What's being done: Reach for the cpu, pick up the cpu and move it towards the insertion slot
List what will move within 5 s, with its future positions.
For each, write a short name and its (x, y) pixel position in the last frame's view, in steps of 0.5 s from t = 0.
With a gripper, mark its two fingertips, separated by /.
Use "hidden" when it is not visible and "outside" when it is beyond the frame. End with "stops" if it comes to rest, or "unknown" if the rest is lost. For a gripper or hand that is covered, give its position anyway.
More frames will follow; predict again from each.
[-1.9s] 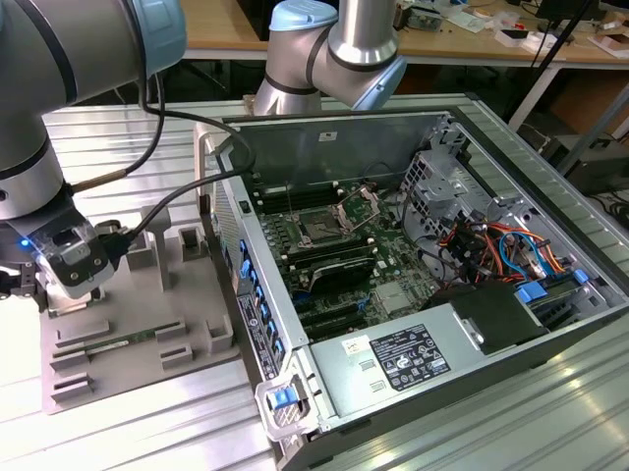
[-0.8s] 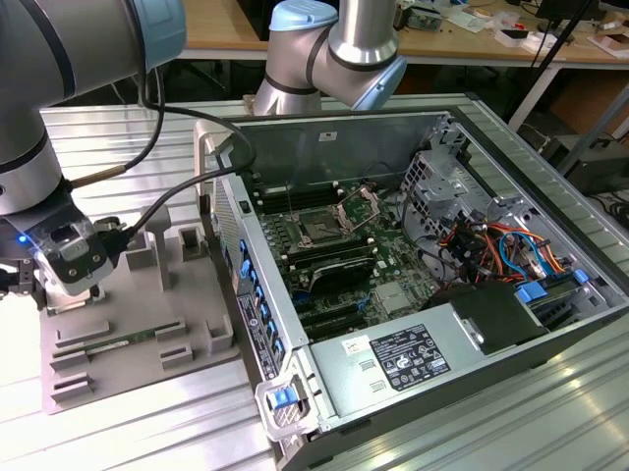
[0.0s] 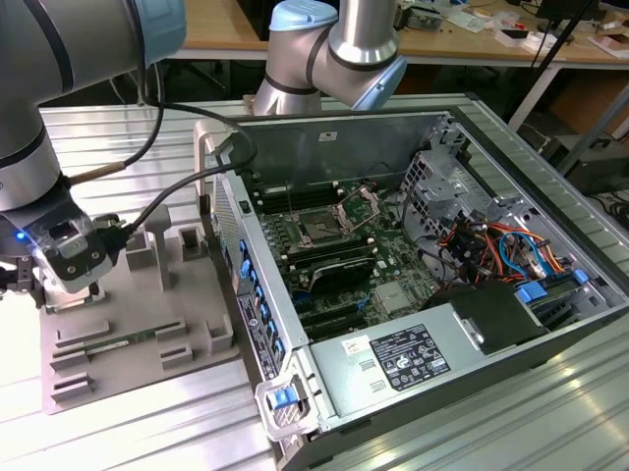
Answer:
silver square CPU: (67, 290) (66, 289) (65, 288) (65, 286) (64, 285) (63, 284) (63, 283) (62, 281) stops
gripper: (90, 285)/(45, 297) (89, 284)/(44, 296) (89, 282)/(43, 294) (88, 281)/(42, 293) (88, 280)/(42, 292) (87, 279)/(41, 291) (87, 278)/(40, 290) (86, 276)/(39, 288) (86, 275)/(39, 287) stops

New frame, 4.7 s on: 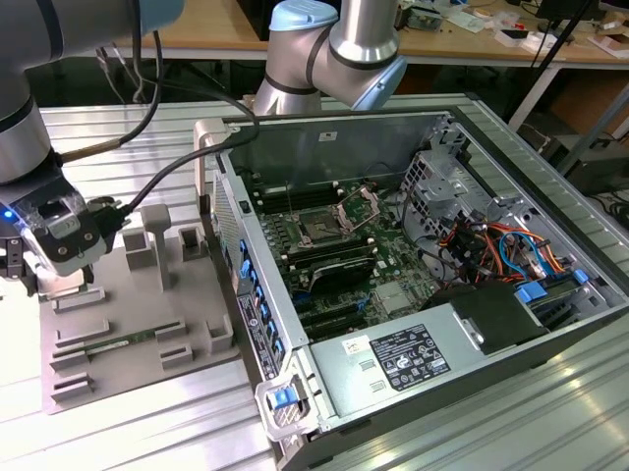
silver square CPU: (60, 278) (59, 276) (58, 275) (57, 273) (56, 271) (55, 270) (54, 268) (53, 266) (52, 265) stops
gripper: (85, 273)/(37, 285) (84, 271)/(36, 283) (83, 269)/(35, 281) (83, 267)/(34, 279) (82, 265)/(33, 277) (81, 264)/(32, 276) (80, 262)/(31, 274) (80, 260)/(30, 272) stops

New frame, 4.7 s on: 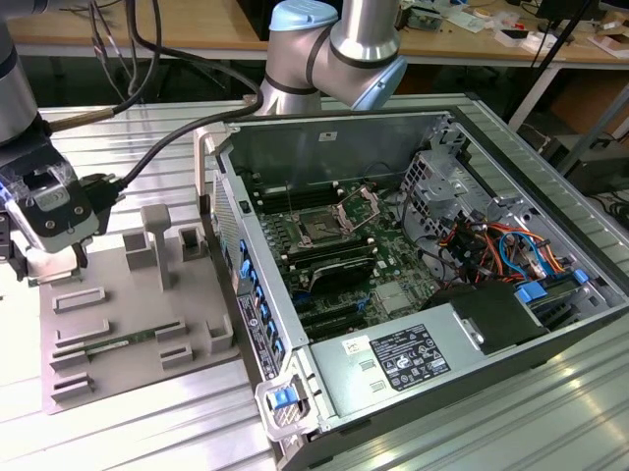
silver square CPU: (51, 263) (50, 261) (49, 259) (48, 257) (47, 254) (46, 251) (45, 250) (44, 247) (43, 245) stops
gripper: (78, 257)/(28, 269) (78, 255)/(27, 267) (77, 253)/(26, 265) (76, 251)/(24, 263) (75, 249)/(23, 261) (74, 247)/(22, 259) (73, 244)/(20, 256) (72, 242)/(19, 254) (71, 240)/(18, 252) (71, 238)/(17, 250) (70, 236)/(15, 247)

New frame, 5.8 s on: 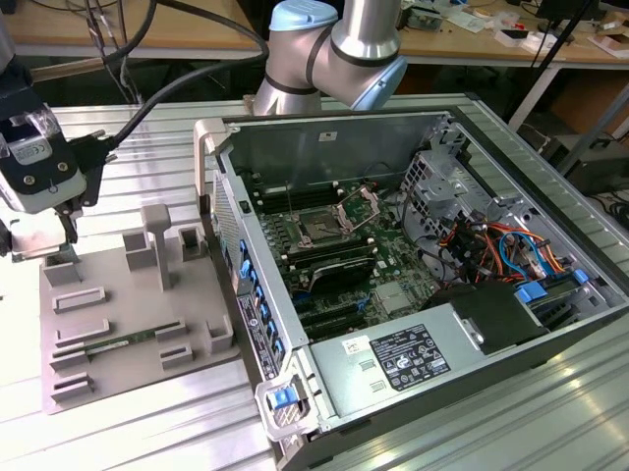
silver square CPU: (38, 237) (37, 235) (35, 232) (34, 229) (33, 226) (31, 223) (30, 220) (28, 217) (27, 214) (25, 211) (24, 207)
gripper: (68, 232)/(13, 244) (67, 229)/(11, 241) (66, 227)/(10, 238) (65, 224)/(8, 235) (64, 221)/(6, 232) (62, 218)/(4, 229) (61, 215)/(2, 226) (60, 212)/(1, 223) (59, 209)/outside (58, 207)/outside (56, 203)/outside

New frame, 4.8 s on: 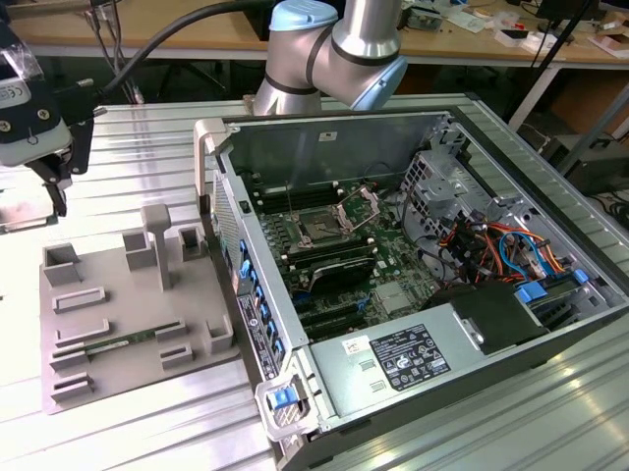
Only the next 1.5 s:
silver square CPU: (25, 209) (22, 205) (21, 201) (19, 197)

